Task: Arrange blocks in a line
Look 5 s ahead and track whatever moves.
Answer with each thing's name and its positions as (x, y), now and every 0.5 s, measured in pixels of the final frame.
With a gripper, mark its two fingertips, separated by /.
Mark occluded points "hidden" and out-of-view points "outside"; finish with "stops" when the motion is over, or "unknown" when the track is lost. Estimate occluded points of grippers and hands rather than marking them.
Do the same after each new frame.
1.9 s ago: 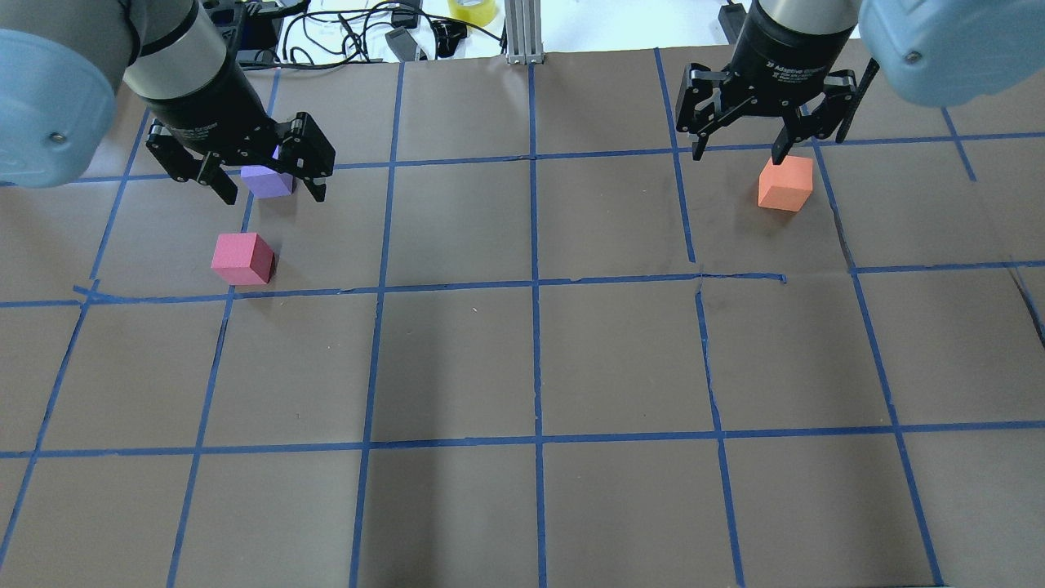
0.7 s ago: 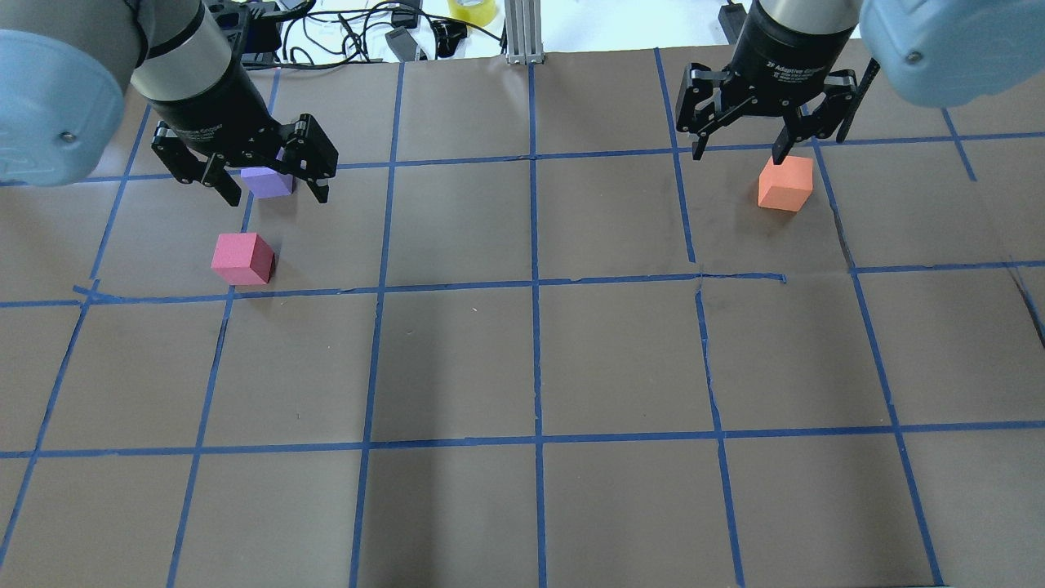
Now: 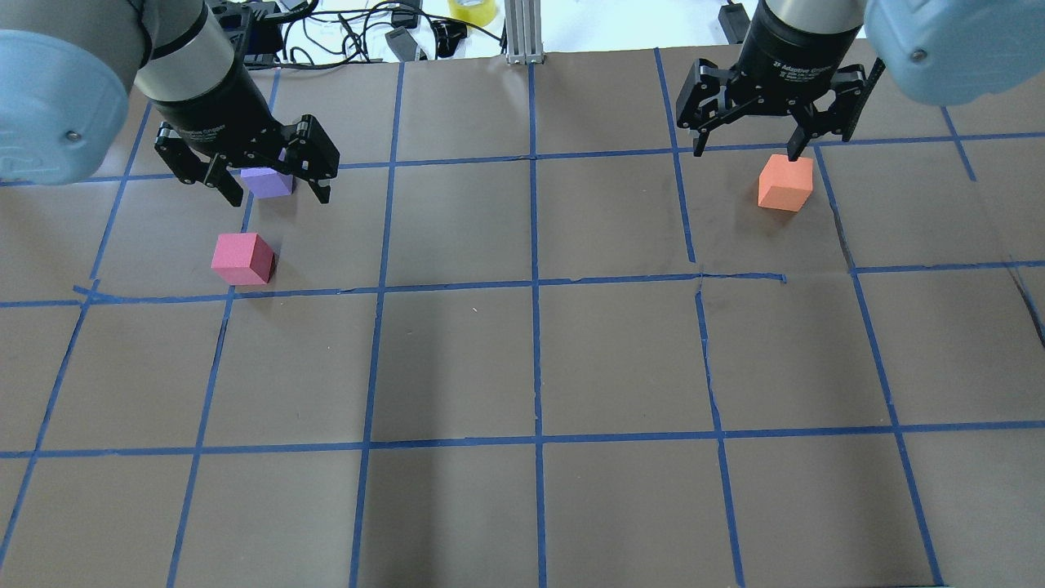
orange block: (785, 183) (785, 183) (785, 183) (785, 183) (785, 183) (785, 183) (785, 183) (777, 181) (755, 177) (679, 177) (571, 184)
robot's left gripper: (245, 201)/(325, 197) (246, 199)/(325, 195) (247, 199)/(326, 195) (244, 198)/(323, 194) (245, 198)/(324, 194) (245, 196)/(324, 193) (246, 197)/(325, 193) (245, 196)/(324, 193) (244, 196)/(323, 193) (244, 189)/(323, 187) (228, 184)/(307, 182)
robot's right gripper: (702, 149)/(788, 154) (703, 148)/(789, 153) (725, 136)/(810, 143) (779, 139)/(853, 150) (778, 159)/(843, 167) (771, 169)/(830, 175) (771, 173)/(824, 178) (772, 176)/(810, 180) (770, 170)/(803, 173) (663, 172)/(696, 169) (546, 182)/(578, 174)

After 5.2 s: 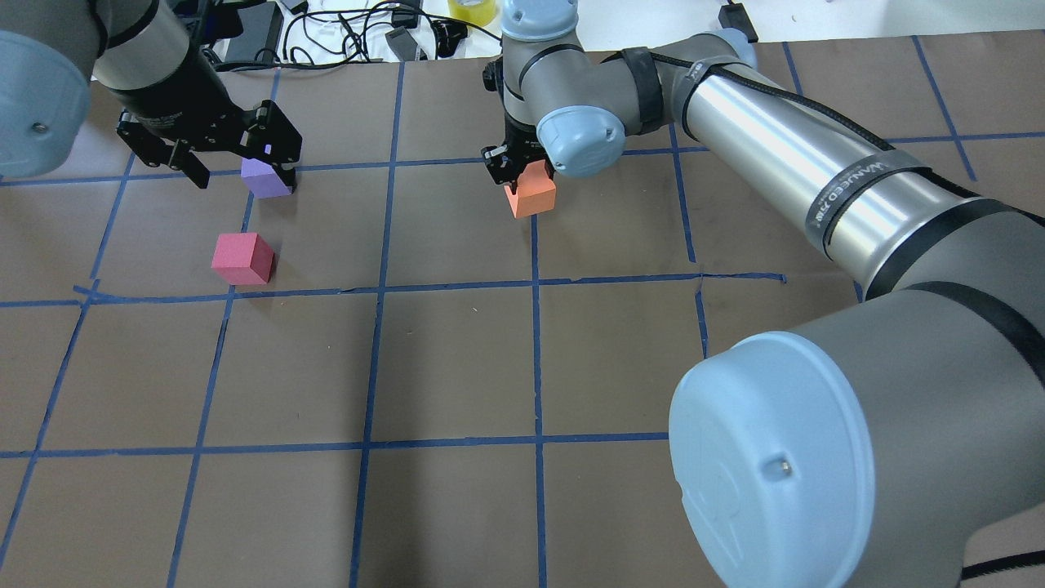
orange block: (529, 188) (512, 204) (507, 215) (508, 221) (509, 228) stops
robot's left gripper: (212, 183)/(290, 180) (189, 185)/(267, 181) (180, 188)/(258, 186) (182, 188)/(259, 186) (182, 189)/(259, 187) (183, 189)/(260, 186) (183, 188)/(259, 185) (182, 186)/(259, 184) (190, 185)/(266, 182) (241, 175)/(313, 173) (330, 171)/(396, 168)
robot's right gripper: (518, 188)/(549, 180) (496, 205)/(527, 197) (493, 215)/(525, 210) (496, 223)/(527, 217) (496, 226)/(527, 221) (497, 228)/(528, 223) (496, 229)/(529, 224) (487, 218)/(543, 210) (542, 175)/(605, 171) (654, 148)/(732, 152) (707, 166)/(791, 172)

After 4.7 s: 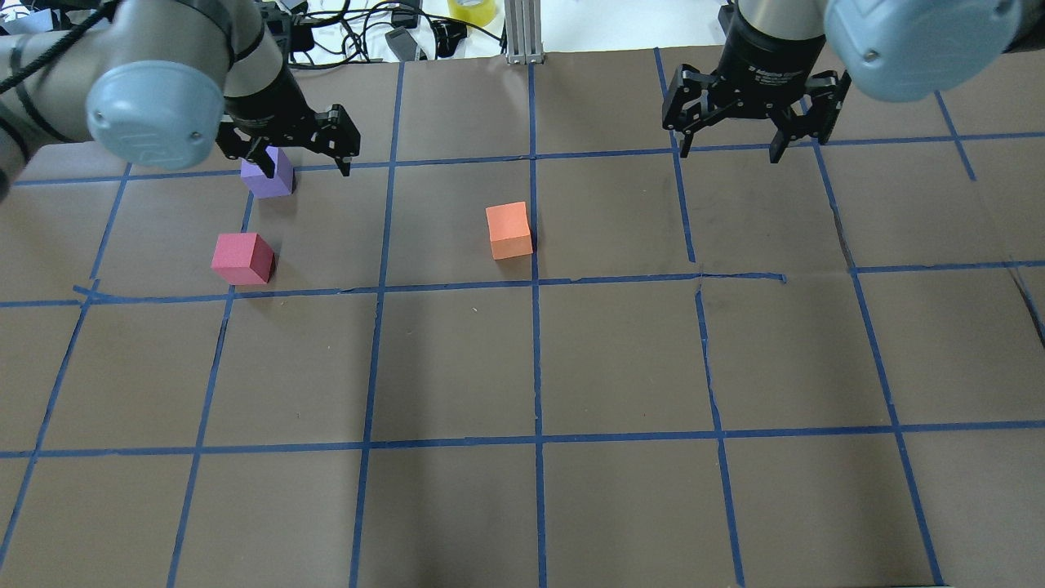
orange block: (509, 230) (509, 230) (509, 230) (509, 230) (509, 230) (514, 231) (501, 223) (466, 205) (418, 196) (360, 192) (308, 193)
robot's left gripper: (274, 173)/(343, 171) (359, 171)/(424, 169) (428, 181)/(487, 176) (469, 193)/(525, 185) (481, 215)/(535, 203) (492, 233)/(542, 220) (496, 230)/(527, 222) (458, 209)/(491, 201) (401, 193)/(434, 183) (343, 191)/(376, 183) (294, 193)/(327, 189)
robot's right gripper: (687, 151)/(768, 156) (707, 176)/(792, 183) stops

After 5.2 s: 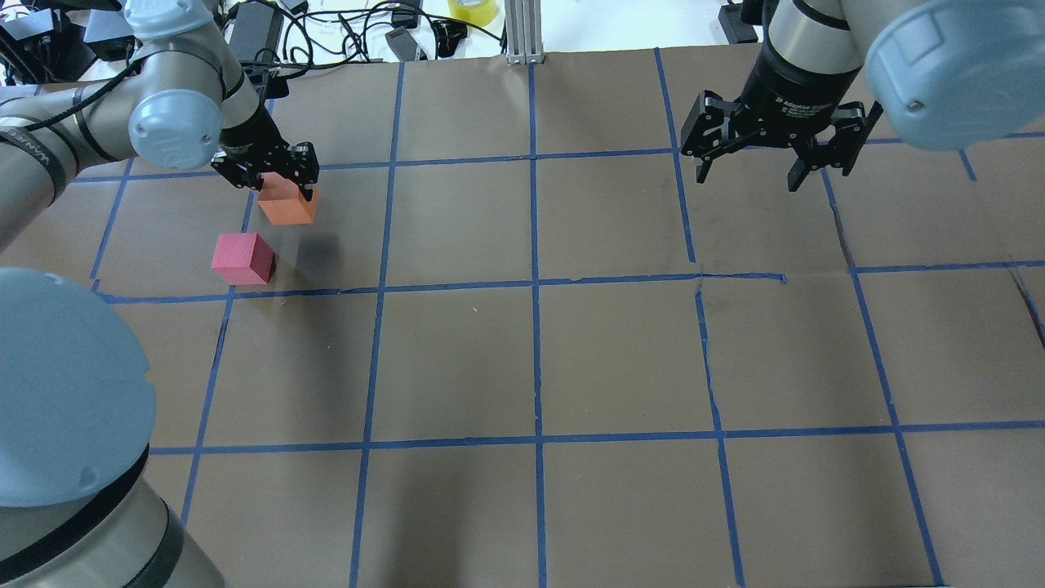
orange block: (287, 198) (266, 200) (258, 195) (250, 197) (251, 203) (252, 206) (253, 213) stops
robot's left gripper: (275, 200)/(307, 197) (253, 201)/(286, 201) (244, 193)/(276, 193) (238, 199)/(269, 199) (240, 204)/(271, 204) (239, 207)/(269, 207) (241, 213)/(272, 214) (229, 210)/(275, 209) (208, 200)/(264, 198) (212, 175)/(275, 174) (250, 170)/(324, 165)

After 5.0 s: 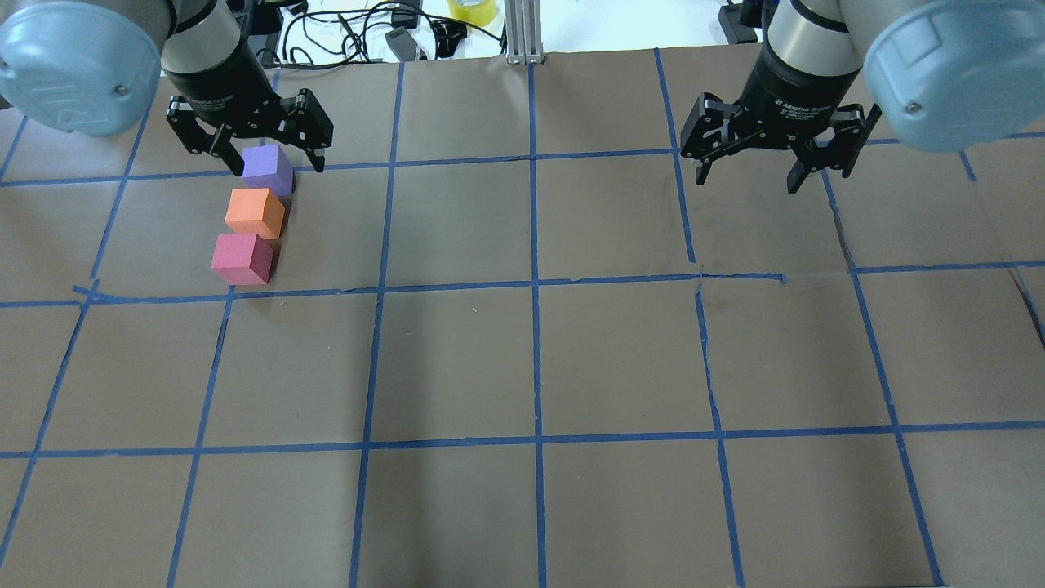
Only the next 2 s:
robot's left gripper: (247, 171)/(321, 166) (262, 166)/(341, 161) (275, 170)/(356, 167) stops

